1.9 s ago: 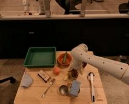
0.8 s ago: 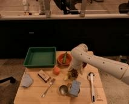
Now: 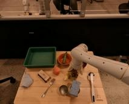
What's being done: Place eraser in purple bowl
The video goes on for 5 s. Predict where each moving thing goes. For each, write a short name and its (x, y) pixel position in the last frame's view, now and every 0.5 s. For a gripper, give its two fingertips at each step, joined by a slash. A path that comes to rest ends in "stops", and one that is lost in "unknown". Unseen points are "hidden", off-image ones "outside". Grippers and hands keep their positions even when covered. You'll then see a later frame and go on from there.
robot's right gripper: (81, 74)/(67, 71) (81, 74)/(67, 71) (81, 74)/(67, 71) (81, 74)/(67, 71) (81, 74)/(66, 72) (78, 75)/(63, 74) (74, 75)/(59, 77) (72, 76)/(57, 78) (71, 76)/(56, 79) (69, 77)/(54, 81) (67, 78)/(52, 84)

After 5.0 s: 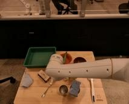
robot's right gripper: (67, 78)/(52, 84) (63, 76)/(48, 82) (57, 72)/(44, 80) (54, 71)/(42, 81) (54, 71)/(43, 82) (55, 72)/(43, 81) (54, 74)/(42, 82) (53, 74)/(42, 84) (53, 74)/(42, 84) (53, 74)/(42, 84) (48, 74)/(38, 85)

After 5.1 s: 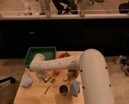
whiteboard eraser: (44, 76) (44, 76) (44, 76) (44, 76) (44, 76) (44, 75) (43, 73) (46, 70) (51, 67) (55, 65) (59, 63)
robot's right gripper: (48, 75)/(38, 85) (47, 75)/(37, 85) (49, 74)/(39, 84) (48, 77)/(43, 81) (46, 79)/(45, 80) (45, 78)/(44, 79) (45, 76)/(44, 77) (47, 73)/(46, 74) (53, 69)/(52, 70) (57, 67)/(56, 67) (60, 65)/(60, 66)

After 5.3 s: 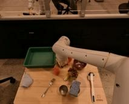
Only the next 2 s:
whiteboard eraser: (61, 62) (65, 60) (69, 59) stops
robot's right gripper: (62, 64)/(62, 65) (66, 62)/(65, 63) (69, 62)/(68, 63) stops

